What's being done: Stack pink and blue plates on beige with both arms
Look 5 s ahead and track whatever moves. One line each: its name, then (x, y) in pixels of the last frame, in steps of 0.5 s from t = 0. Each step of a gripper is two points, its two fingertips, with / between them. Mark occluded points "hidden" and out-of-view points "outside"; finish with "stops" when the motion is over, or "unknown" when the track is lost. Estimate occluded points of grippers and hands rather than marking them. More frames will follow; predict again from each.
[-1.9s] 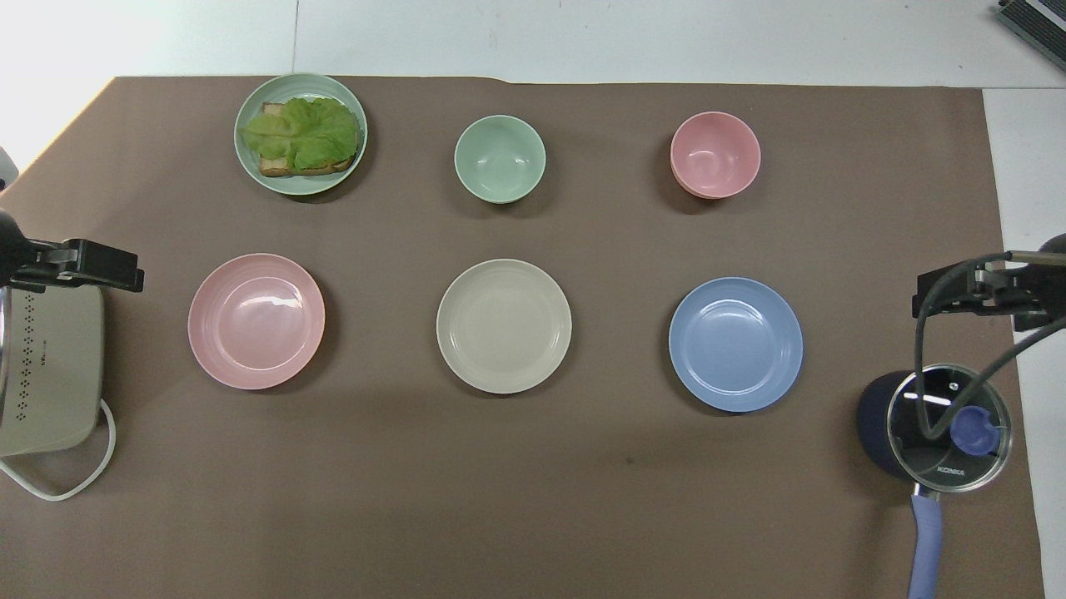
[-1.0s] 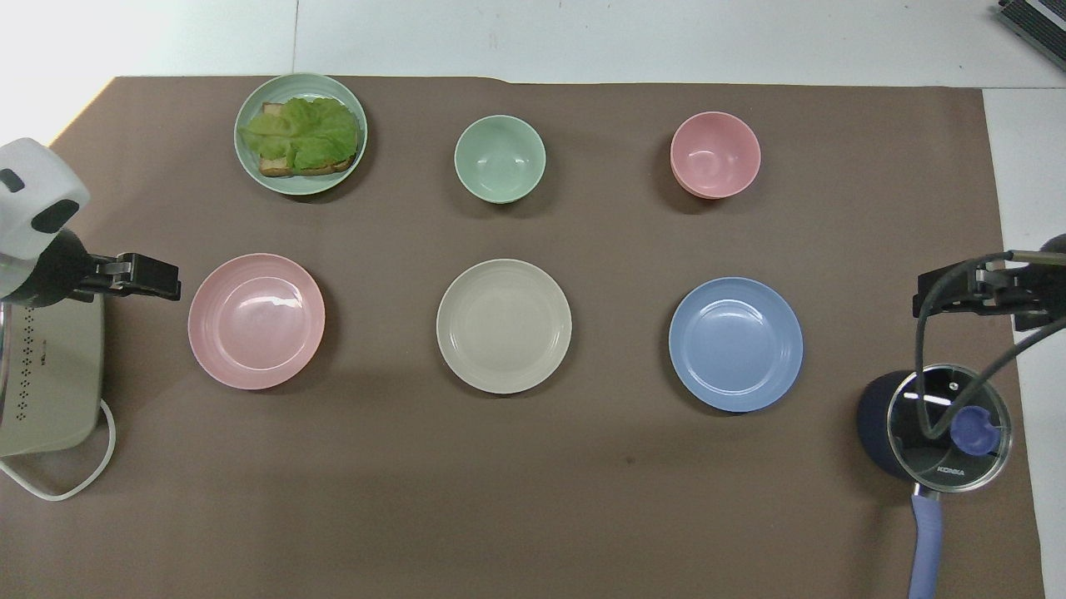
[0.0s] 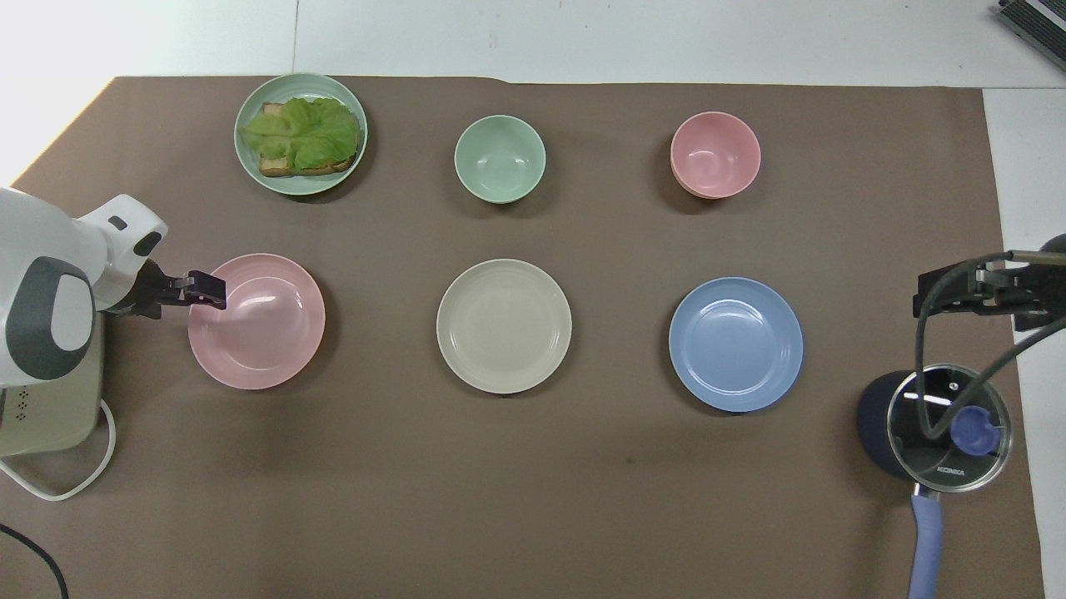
pink plate: (256, 321) (256, 321) (267, 320) (280, 334) (368, 335) (475, 328) (501, 325) stops
robot's left gripper: (217, 301)/(156, 311) (223, 327)/(165, 339) (211, 336)/(194, 340) (199, 338)/(196, 338) (277, 334)/(274, 334) (405, 326)/(402, 326) (428, 318)/(409, 320) (421, 292)/(361, 300) (293, 247)/(223, 253) (197, 245)/(114, 247) (181, 249)/(96, 252)
robot's right gripper: (1020, 319)/(922, 307) (1020, 319)/(923, 307) (1023, 319)/(926, 307) (1023, 319)/(926, 307) (1023, 319)/(926, 307) (1023, 319)/(926, 307) (1023, 319)/(926, 307) (1024, 319)/(927, 307) (1024, 319)/(927, 307) (1024, 313)/(927, 300) (958, 297)/(875, 287)

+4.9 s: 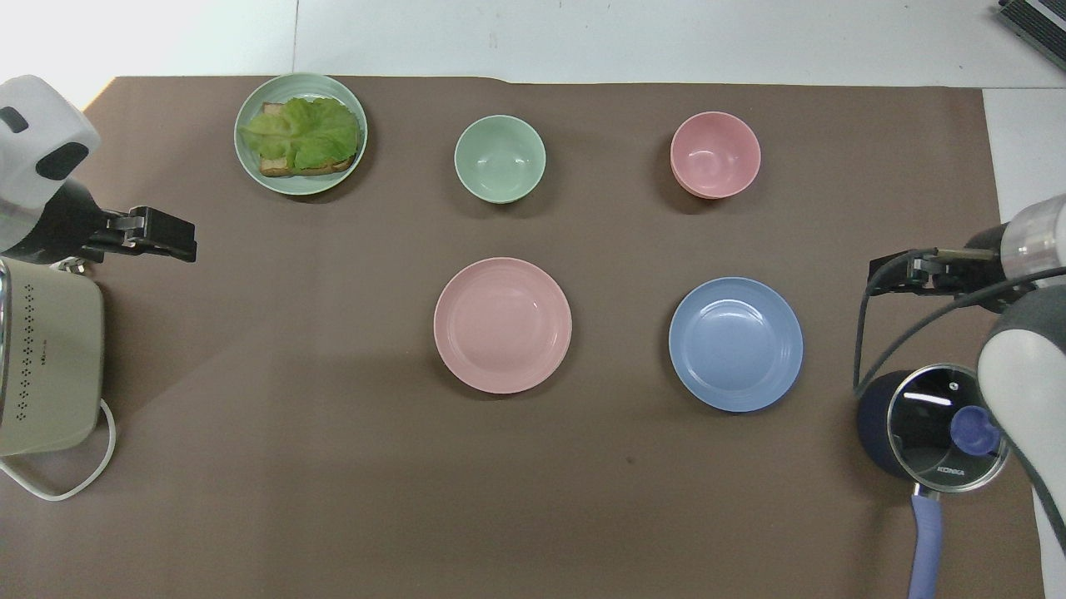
blue plate: (736, 344) (736, 344) (736, 344) (736, 344) (736, 339) (727, 318) (670, 290) (588, 304) (537, 331) (516, 341) (512, 327)
robot's right gripper: (970, 297)/(885, 287) (879, 306)/(811, 298) (841, 325)/(781, 324) (824, 338)/(784, 339) (805, 338)/(802, 338) (803, 325)/(800, 325) (769, 286)/(766, 286) (672, 303)/(669, 303) (617, 331)/(614, 330) (588, 340)/(586, 340) (586, 324)/(583, 324)

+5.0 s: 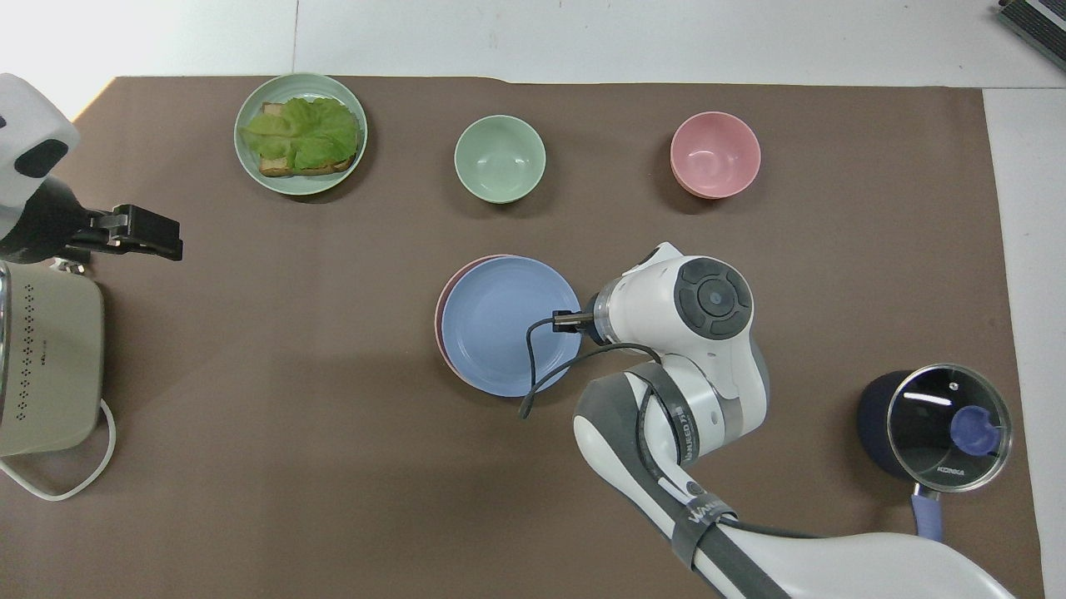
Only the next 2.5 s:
robot's right gripper: (586, 323)/(583, 323) (586, 322)/(576, 322) (607, 309)/(554, 308) (710, 257)/(649, 246) (878, 249)/(804, 233) (991, 266)/(898, 251)

